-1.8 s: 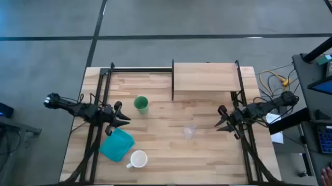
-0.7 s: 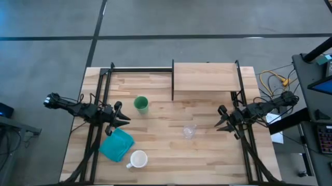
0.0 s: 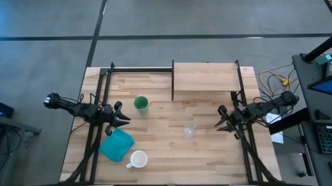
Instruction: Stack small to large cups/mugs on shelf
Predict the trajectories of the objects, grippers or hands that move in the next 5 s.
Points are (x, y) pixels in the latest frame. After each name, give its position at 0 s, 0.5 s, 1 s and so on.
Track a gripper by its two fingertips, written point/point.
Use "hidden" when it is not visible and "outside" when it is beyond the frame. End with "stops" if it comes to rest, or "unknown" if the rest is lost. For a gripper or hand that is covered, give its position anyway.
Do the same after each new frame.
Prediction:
robot's left gripper: (131, 121)/(130, 124) (131, 121)/(130, 124) (131, 121)/(130, 123) (131, 119)/(131, 122) (129, 114)/(128, 117) (131, 97)/(132, 100) (141, 92)/(141, 95) (141, 92)/(141, 95) (139, 91)/(140, 94) (130, 82)/(131, 85) (126, 82)/(127, 85)
robot's right gripper: (217, 130)/(215, 127) (217, 130)/(215, 127) (217, 130)/(215, 127) (212, 118)/(211, 116) (218, 114)/(216, 112) (238, 105)/(235, 103) (254, 97)/(251, 94) (240, 99)/(237, 96) (228, 102)/(226, 99) (209, 111)/(207, 107) (196, 106)/(196, 102)

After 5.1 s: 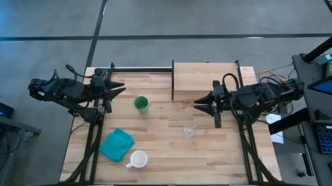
green plastic cup: (141, 105) (141, 105) (141, 105) (141, 105) (141, 105) (141, 105) (141, 105) hidden hidden hidden (167, 79)
robot's left gripper: (125, 84)/(126, 87) (131, 96)/(132, 99) (136, 101)/(137, 104) (141, 108)/(141, 111) (142, 108)/(143, 111) (135, 107)/(136, 110) (140, 108)/(140, 110) (142, 107)/(142, 109) (143, 108)/(143, 108) (150, 96)/(150, 96) (164, 86)/(164, 86)
robot's right gripper: (194, 106)/(195, 102) (187, 104)/(188, 100) (183, 105)/(184, 103) (183, 105)/(184, 102) (183, 106)/(184, 103) (183, 106)/(184, 103) (183, 107)/(184, 104) (183, 108)/(184, 105) (183, 108)/(184, 105) (190, 102)/(191, 100) (200, 91)/(202, 88)

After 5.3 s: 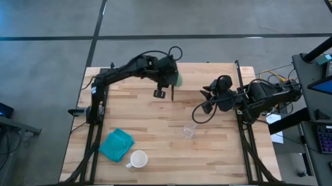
green plastic cup: (174, 78) (179, 75) (182, 76) (183, 76) (182, 76) (182, 74) (181, 74) (182, 73) stops
robot's left gripper: (170, 83)/(170, 83) (176, 80)/(176, 80) (177, 81)/(177, 81) (178, 81)/(178, 81) (177, 80)/(177, 80) (177, 79)/(177, 79) (177, 77)/(177, 80) (180, 77)/(180, 77) stops
robot's right gripper: (201, 90)/(203, 88) (203, 91)/(206, 88) (203, 92)/(205, 89) (203, 91)/(206, 89) (201, 86)/(203, 84) (199, 82)/(202, 80) (201, 76)/(203, 74) (200, 77)/(203, 76) (194, 80)/(197, 79) (191, 78)/(193, 76) (189, 77)/(191, 76)

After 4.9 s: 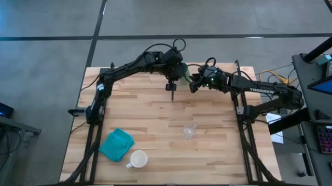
robot's left gripper: (181, 76)/(181, 77) (181, 74)/(181, 77) (184, 71)/(184, 74) (183, 69)/(183, 72) (177, 73)/(176, 76) (156, 99)/(156, 102) (153, 110)/(153, 113) (146, 131)/(146, 134) (137, 150)/(137, 153) (143, 154)/(143, 157) (143, 154)/(142, 156)
robot's right gripper: (190, 77)/(192, 76) (190, 80)/(191, 79) (189, 83)/(191, 81) (190, 84)/(191, 82) (195, 91)/(195, 90) (196, 109)/(196, 108) (185, 126)/(184, 123) stops

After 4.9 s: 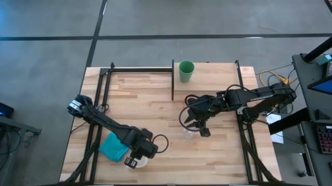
white mug: (138, 159) (138, 159) (138, 159) (146, 145) (154, 132) (162, 118) (162, 113) (164, 111) stops
robot's left gripper: (143, 153)/(141, 156) (144, 152)/(142, 154) (148, 154)/(146, 156) (152, 141)/(152, 141) (154, 119)/(154, 119) (157, 110)/(157, 110) (157, 106)/(157, 106) (159, 104)/(159, 104) stops
robot's right gripper: (186, 127)/(185, 124) (185, 125)/(185, 122) (185, 123)/(184, 120) (185, 123)/(184, 120) (181, 110)/(182, 107) (172, 120)/(173, 117) (169, 122)/(170, 120) stops

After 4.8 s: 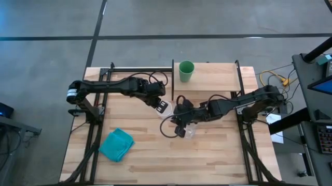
white mug: (164, 110) (165, 110) (167, 108) (168, 106) (168, 106) (169, 106) (170, 105) (174, 102) (177, 100) (190, 93) (208, 82)
robot's left gripper: (159, 103)/(159, 103) (159, 103)/(159, 103) (159, 102)/(159, 102) (163, 100)/(163, 100) (162, 100)/(162, 100) (162, 100)/(162, 100) (163, 100)/(163, 100) (163, 99)/(165, 101) (161, 95)/(164, 97) (156, 91)/(158, 94) (156, 91)/(158, 94)
robot's right gripper: (171, 121)/(172, 119) (173, 120)/(174, 117) (173, 118)/(176, 114) (174, 116)/(177, 112) (177, 114)/(179, 112) (178, 114)/(178, 113) (178, 113)/(179, 113) (178, 112)/(178, 112) (181, 113)/(181, 112) (195, 103)/(196, 102) (213, 92)/(214, 91)

